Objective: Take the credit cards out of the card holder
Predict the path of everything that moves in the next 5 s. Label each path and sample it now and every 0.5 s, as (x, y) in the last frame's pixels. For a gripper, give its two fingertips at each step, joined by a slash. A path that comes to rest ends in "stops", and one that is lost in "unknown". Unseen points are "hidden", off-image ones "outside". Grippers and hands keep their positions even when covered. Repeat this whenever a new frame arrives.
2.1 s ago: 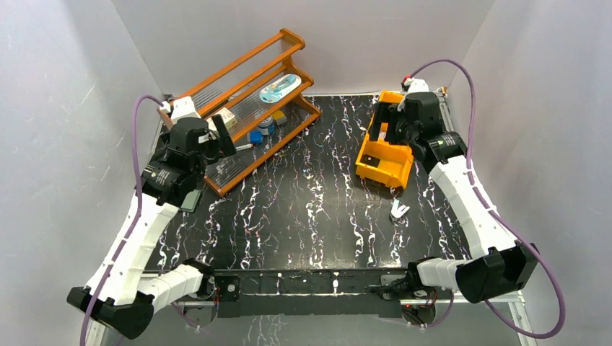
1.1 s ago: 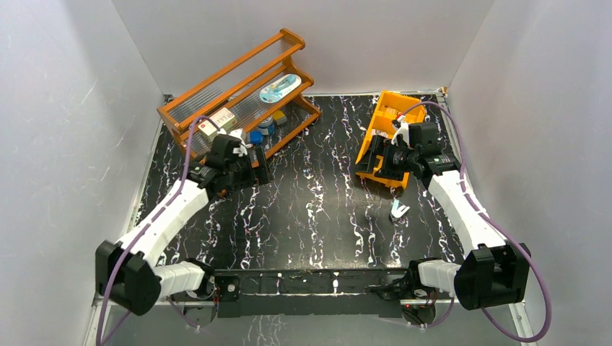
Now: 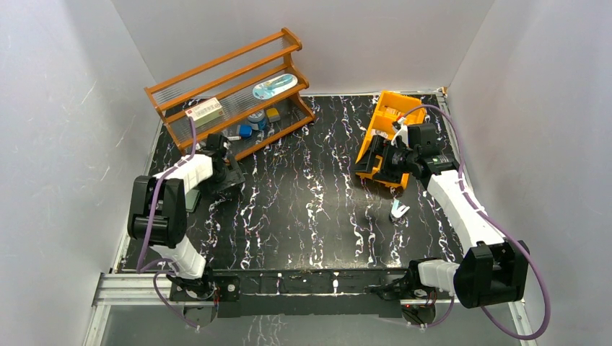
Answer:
wooden shelf rack with small items: (232, 99) (225, 93) (221, 90) stops
orange three-compartment bin: (390, 140) (390, 140) (390, 140) (390, 140) (390, 140) (384, 145) (375, 151) (350, 159) (330, 163) (318, 162) (318, 162)
robot's left gripper: (212, 197)/(237, 186) (192, 181)/(216, 169) (181, 167)/(204, 155) (179, 171)/(202, 156) (182, 191)/(203, 171) (191, 192)/(211, 172) (193, 194)/(213, 173) (190, 197)/(210, 176) (179, 198)/(200, 177) (172, 202)/(193, 181) (167, 208)/(184, 187)
robot's right gripper: (353, 168)/(372, 176) (353, 170)/(372, 178) (354, 171)/(373, 179) (370, 161)/(395, 168) (365, 164)/(388, 167) (352, 170)/(374, 171) (310, 175)/(332, 171) (274, 171)/(296, 166) (256, 170)/(277, 167) (252, 156)/(271, 154) (269, 159)/(288, 155)

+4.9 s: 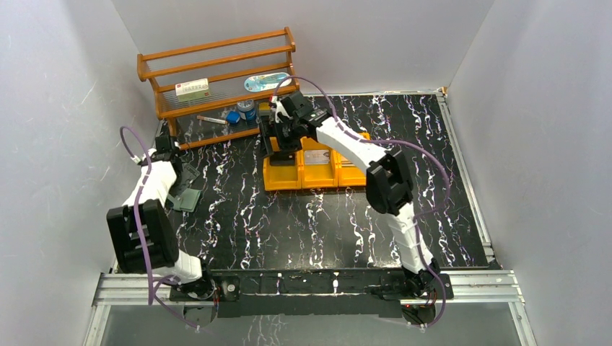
pale green card holder: (187, 200) (187, 201) (185, 204) (185, 204) (184, 203) (189, 204) (217, 213) (254, 220) (291, 226) stops
robot's left gripper: (169, 205)/(189, 184) (172, 212)/(188, 191) (198, 222)/(213, 205) (185, 209)/(208, 190) (168, 208)/(189, 190) (173, 206)/(190, 192) (211, 213)/(226, 202) (258, 225)/(278, 218) (275, 215)/(299, 210) (269, 213)/(289, 212) (275, 222)/(291, 222)
robot's right gripper: (259, 158)/(278, 155) (280, 174)/(301, 169) (298, 185)/(321, 181) (302, 190)/(326, 188) (303, 190)/(326, 188) (304, 194)/(327, 191) (304, 193)/(327, 191) (321, 197)/(345, 202) (329, 200)/(347, 207) (306, 216)/(316, 220) (299, 223)/(308, 227)

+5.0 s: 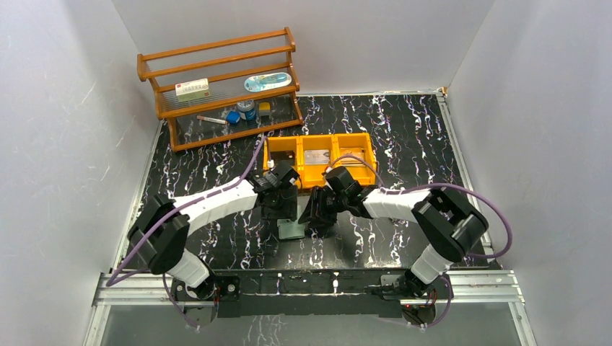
robot's left gripper: (276, 219)/(293, 219) (275, 222)/(291, 223) (281, 218)/(288, 218) (284, 217)/(287, 217) (275, 216)/(282, 217) (262, 217)/(274, 217) (263, 217)/(277, 217) (262, 216)/(280, 216) (269, 213)/(285, 214) (264, 216)/(277, 217) (257, 217)/(275, 216)
robot's right gripper: (299, 221)/(308, 225) (296, 222)/(306, 226) (300, 224)/(306, 226) (301, 223)/(305, 225) (300, 223)/(305, 225) (300, 223)/(305, 225) (299, 223)/(305, 225) (299, 223)/(305, 225) (299, 223)/(304, 225) (298, 223)/(304, 225) (284, 220)/(294, 220)

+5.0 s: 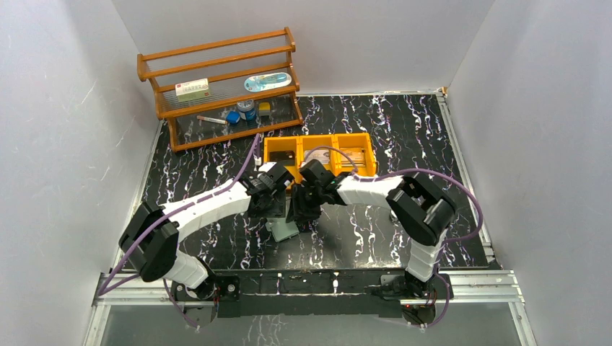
robot's left gripper: (260, 215)/(277, 215) (253, 225)/(271, 224) (250, 229)/(266, 227) (248, 233)/(258, 231) (250, 228)/(258, 226) (254, 223)/(256, 222) (277, 206)/(278, 206) (296, 203)/(297, 203) (271, 211)/(272, 211) (261, 216)/(262, 215) (259, 218)/(261, 218)
robot's right gripper: (287, 220)/(297, 222) (283, 219)/(290, 219) (283, 219)/(290, 220) (282, 219)/(289, 220) (282, 219)/(289, 220) (281, 221)/(289, 222) (294, 215)/(311, 216) (320, 204)/(331, 206) (301, 218)/(311, 220) (292, 222)/(302, 225) (284, 221)/(295, 224)

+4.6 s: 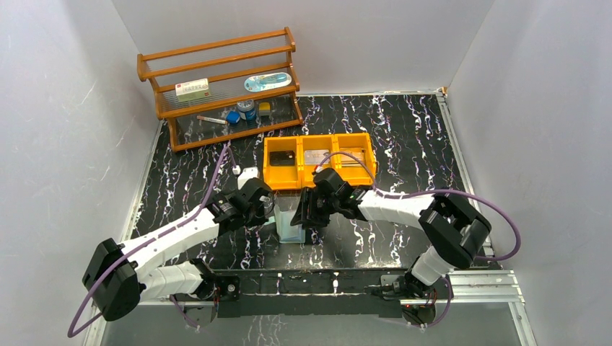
robot's left gripper: (260, 216)/(262, 216) (259, 218)/(261, 218) (254, 226)/(255, 226) (249, 232)/(250, 231) (245, 233)/(252, 231) (247, 225)/(259, 221) (250, 228)/(262, 225) (256, 228)/(263, 227) (260, 227)/(266, 226) stops
robot's right gripper: (291, 223)/(302, 225) (283, 220)/(294, 224) (270, 220)/(281, 223) (267, 230)/(277, 232) (269, 234)/(280, 236) (268, 234)/(278, 235) (271, 232)/(279, 234) (285, 209)/(298, 211) (290, 220)/(302, 222) (293, 220)/(306, 221) (296, 219)/(308, 220)

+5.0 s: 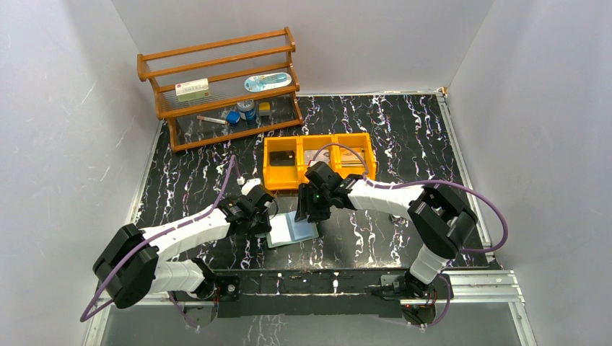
robot's right gripper: (296, 219)/(308, 220) (294, 221)/(306, 222) (297, 217)/(311, 217) (296, 221)/(306, 222) (288, 221)/(298, 222) (277, 229)/(287, 231) (277, 227)/(289, 230) (279, 228)/(287, 230) (298, 208)/(310, 211) (302, 220)/(313, 223) (297, 221)/(306, 223)

